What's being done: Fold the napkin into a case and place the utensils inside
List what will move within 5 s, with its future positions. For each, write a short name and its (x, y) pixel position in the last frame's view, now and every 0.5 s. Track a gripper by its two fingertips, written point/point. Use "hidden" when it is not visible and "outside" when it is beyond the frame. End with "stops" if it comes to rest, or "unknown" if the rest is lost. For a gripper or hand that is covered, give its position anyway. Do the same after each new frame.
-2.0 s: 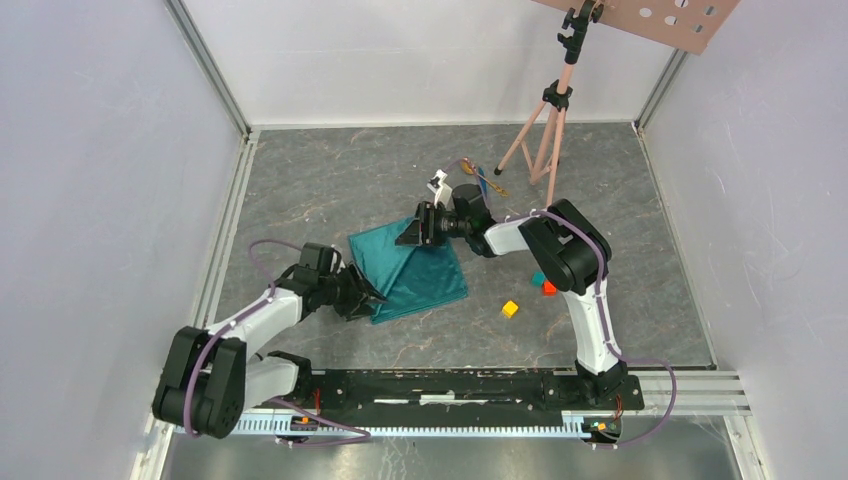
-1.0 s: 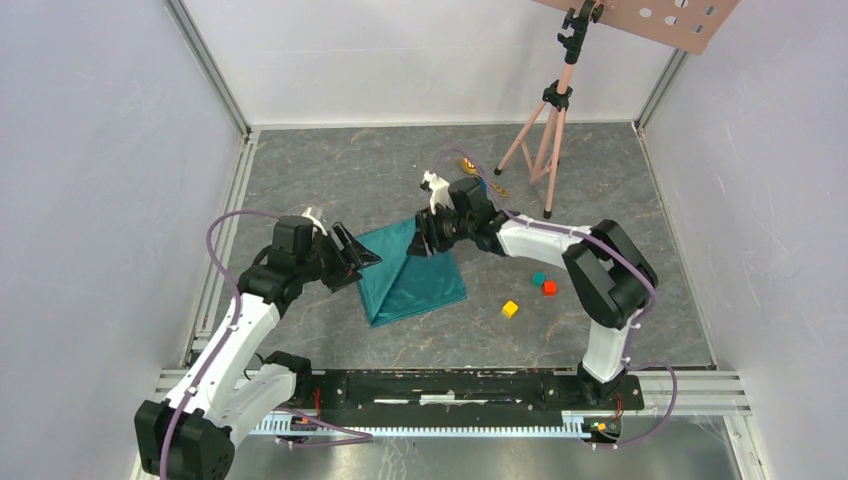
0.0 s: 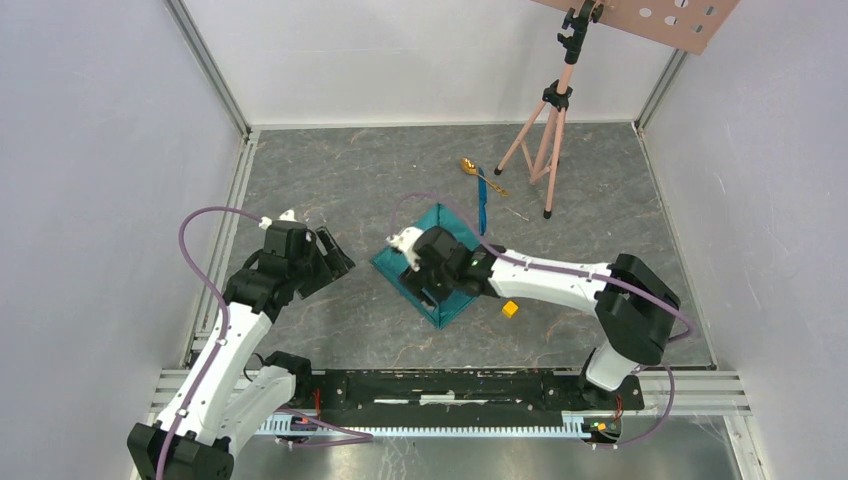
teal cloth napkin: (439, 264) (439, 264) (439, 264) (439, 264) (440, 264) (441, 264) (441, 263) (441, 263) (433, 266) (381, 287) (326, 310)
robot's left gripper: (326, 279)/(352, 263) (322, 278)/(348, 262) (322, 278)/(348, 262) (322, 278)/(348, 263) (335, 282)/(361, 266) (380, 289)/(391, 266) (389, 279)/(395, 263) (391, 275)/(396, 264) (385, 272)/(385, 272) (270, 245)/(270, 245) (332, 255)/(332, 255)
robot's right gripper: (421, 298)/(437, 279) (428, 316)/(436, 304) (426, 320)/(432, 310) (428, 323)/(435, 312) (430, 312)/(430, 312) (434, 312)/(434, 312) (436, 307)/(436, 307) (435, 302)/(435, 302) (427, 314)/(427, 314) (312, 318)/(312, 318) (364, 310)/(364, 310)

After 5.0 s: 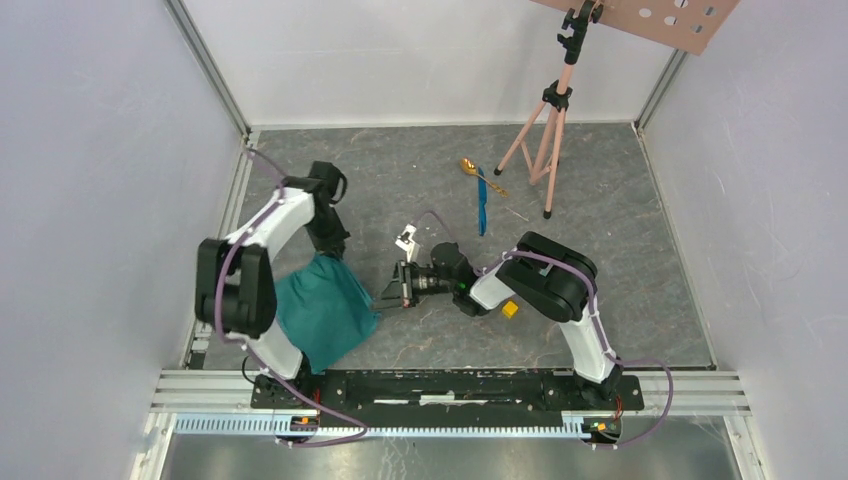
teal cloth napkin: (322, 312) (356, 295) (358, 294) (358, 294) (374, 291) (393, 287) stops
robot's left gripper: (338, 256)/(338, 256) (378, 242)/(389, 238) (361, 232)/(384, 225) (343, 259)/(368, 253) (349, 263)/(373, 256) (361, 267)/(383, 256) (336, 278)/(356, 263) (328, 287)/(347, 272) (311, 249)/(338, 230) (265, 253)/(295, 232) (263, 257)/(294, 236)
robot's right gripper: (370, 309)/(370, 309) (413, 304)/(417, 302) (414, 306)/(425, 297) (413, 301)/(418, 297) (434, 288)/(434, 288) (458, 280)/(469, 272) (447, 284)/(451, 282) (450, 282)/(454, 279) (424, 303)/(443, 280) (388, 346)/(399, 328) (393, 345)/(401, 330)

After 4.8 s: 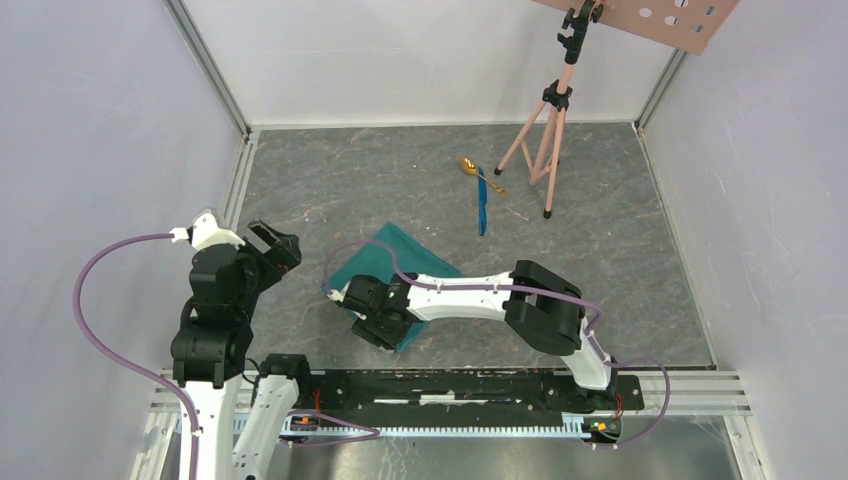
teal cloth napkin: (394, 286) (394, 284) (392, 278) (392, 276) (392, 276) (393, 275) (400, 272) stops
robot's left gripper: (263, 257)/(293, 235) (263, 260)/(294, 238) (310, 296)/(332, 269) (342, 301)/(351, 274) (345, 301)/(351, 283) (344, 280)/(344, 280) (363, 266)/(363, 266) (367, 263)/(367, 263) (372, 258)/(372, 258) (360, 263)/(360, 263) (350, 272)/(350, 272)
robot's right gripper: (390, 348)/(402, 329) (397, 331)/(397, 331) (408, 318)/(408, 318) (407, 320)/(407, 320) (407, 318)/(407, 318) (404, 319)/(404, 319) (415, 317)/(415, 317) (419, 311)/(419, 311) (421, 308)/(421, 308) (415, 317)/(415, 317) (409, 327)/(409, 327)

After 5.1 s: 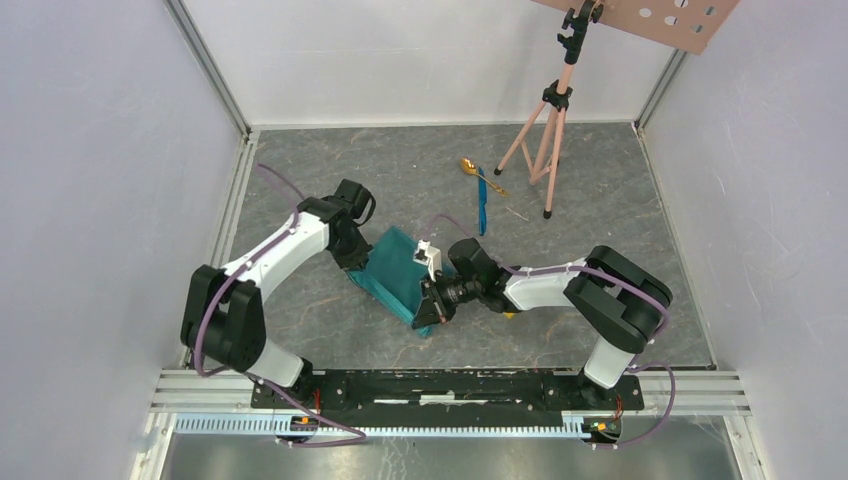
robot's left gripper: (361, 266)/(361, 266) (373, 260)/(373, 260) (372, 258)/(372, 258) (373, 255)/(373, 255) (373, 254)/(373, 254) (362, 236)/(384, 224) (354, 256)/(355, 255) (361, 254)/(362, 253) (363, 253)/(363, 253) (362, 253)/(368, 247) (362, 250)/(367, 245)
robot's right gripper: (413, 326)/(413, 326) (420, 319)/(420, 319) (422, 323)/(429, 316) (419, 309)/(431, 297) (427, 292)/(427, 292) (430, 288)/(430, 288) (429, 287)/(429, 287) (429, 286)/(429, 286) (432, 286)/(432, 286) (428, 284)/(433, 280) (430, 284)/(438, 277)

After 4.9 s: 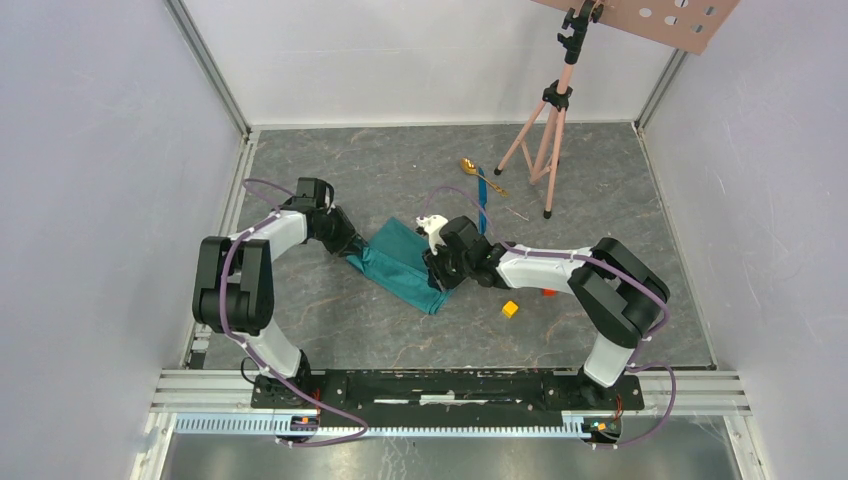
robot's right gripper: (430, 283)/(436, 278) (431, 290)/(444, 276) (436, 287)/(441, 282) (437, 283)/(437, 283) (439, 289)/(439, 289) (441, 288)/(443, 287) (427, 286)/(440, 273) (405, 299)/(408, 296) (415, 305)/(418, 301) (430, 313)/(433, 310) (431, 289)/(437, 284)

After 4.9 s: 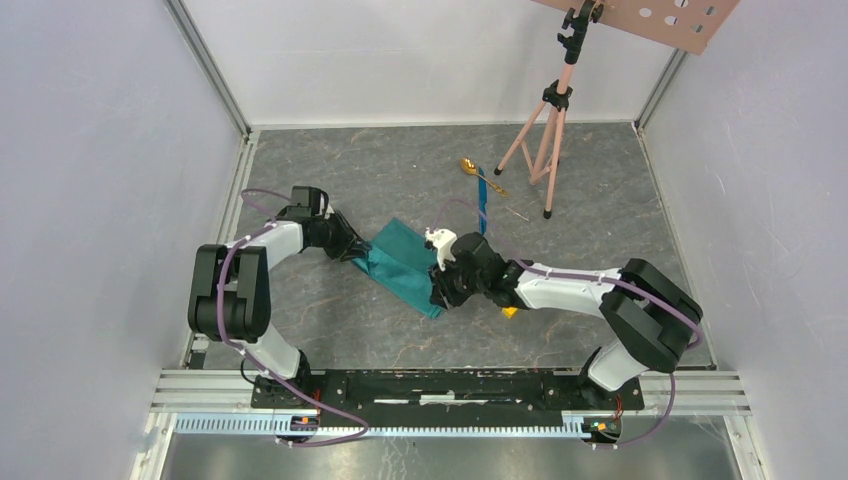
robot's left gripper: (366, 252)/(371, 248) (370, 248)/(374, 244) (374, 241)/(384, 232) (371, 224)/(391, 214) (369, 261)/(391, 252) (384, 285)/(408, 276) (364, 282)/(381, 270) (365, 300)/(378, 290) (358, 294)/(370, 284) stops
robot's right gripper: (431, 299)/(437, 294) (434, 285)/(440, 281) (425, 304)/(430, 301) (437, 282)/(443, 279) (414, 313)/(418, 311) (442, 266)/(458, 257) (408, 316)/(420, 310) (396, 316)/(410, 308) (401, 315)/(414, 304) (417, 302)/(423, 297) (425, 293)/(425, 293)

